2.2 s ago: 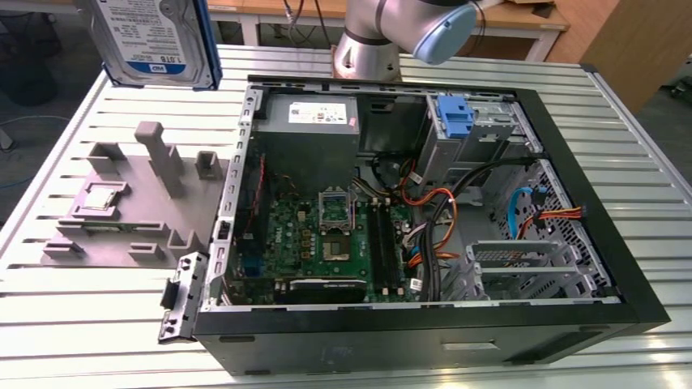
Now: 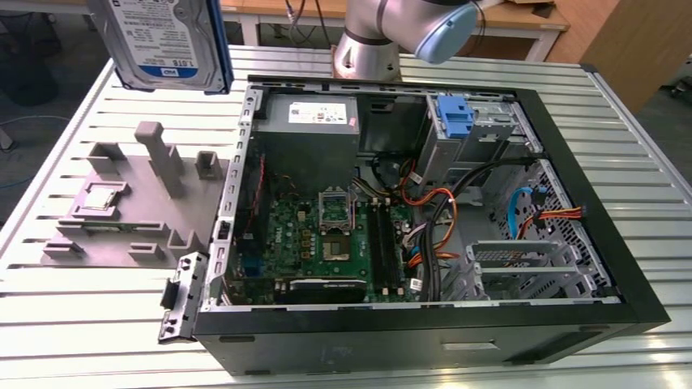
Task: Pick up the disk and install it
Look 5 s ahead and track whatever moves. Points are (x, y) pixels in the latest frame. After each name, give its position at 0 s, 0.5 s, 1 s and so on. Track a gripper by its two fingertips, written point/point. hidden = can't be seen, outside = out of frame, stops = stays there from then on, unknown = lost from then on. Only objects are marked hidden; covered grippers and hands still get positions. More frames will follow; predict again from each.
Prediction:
hard disk in blue caddy: (162, 15) (166, 15) (169, 15) (173, 15) (176, 15) (178, 15) stops

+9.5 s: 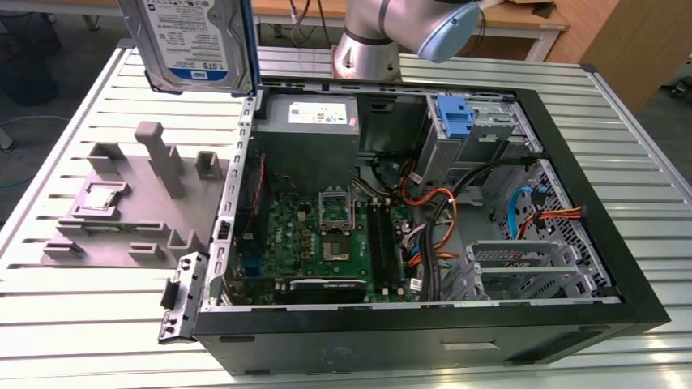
hard disk in blue caddy: (194, 17) (195, 18) (196, 18) (200, 18) (206, 19) (205, 25) (209, 29) (219, 31) (231, 31) (244, 32) (258, 34)
gripper: outside outside outside outside outside outside outside/(148, 3) outside/(162, 5) outside/(176, 6) outside/(191, 7) outside/(209, 8)

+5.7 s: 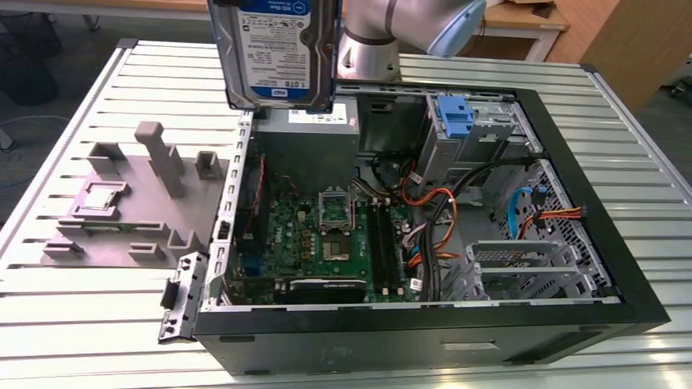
hard disk in blue caddy: (279, 36) (290, 38) (307, 41) (316, 45) (323, 50) (332, 57) (350, 61) (354, 61) stops
gripper: outside/(231, 11) outside/(241, 15) (263, 2)/(260, 17) (277, 5)/(274, 21) (280, 13)/(277, 30) (285, 20)/(283, 37) (311, 24)/(310, 41) (316, 25)/(315, 42) stops

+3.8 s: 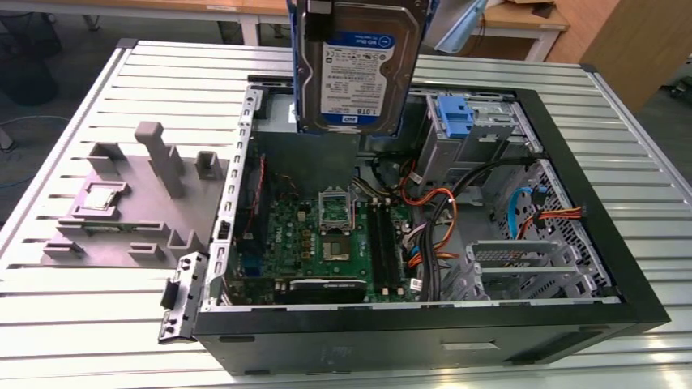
hard disk in blue caddy: (357, 62) (357, 63) (357, 64) (358, 65) (358, 66) (359, 67) (361, 68) (362, 68) (364, 69) (367, 70) (370, 70)
gripper: (316, 25)/(316, 42) (316, 26)/(316, 44) (316, 28)/(316, 45) (316, 28)/(316, 45) (316, 29)/(316, 46) (316, 31)/(316, 48) (316, 32)/(316, 49) (318, 32)/(318, 50) (324, 32)/(323, 50) stops

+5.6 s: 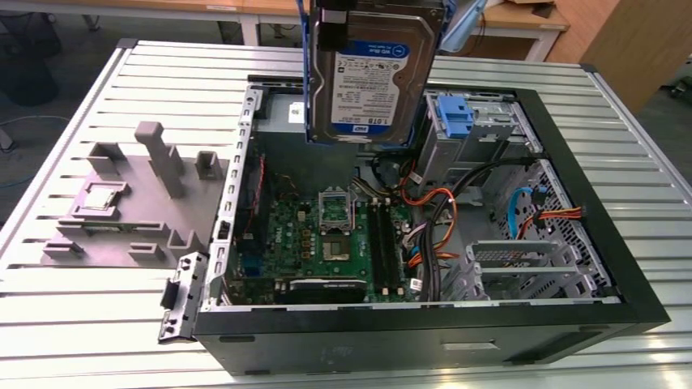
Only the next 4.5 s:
hard disk in blue caddy: (370, 71) (373, 72) (378, 72) (381, 72) (381, 73) (382, 73) (386, 73) (390, 73) (391, 78) (392, 82)
gripper: (328, 34)/(328, 52) (330, 34)/(330, 52) (339, 34)/(339, 52) (339, 34)/(340, 52) (339, 35)/(340, 52) (340, 35)/(340, 53) (347, 36)/(347, 54) (349, 36)/(350, 54) (349, 40)/(350, 58) (350, 45)/(351, 63)

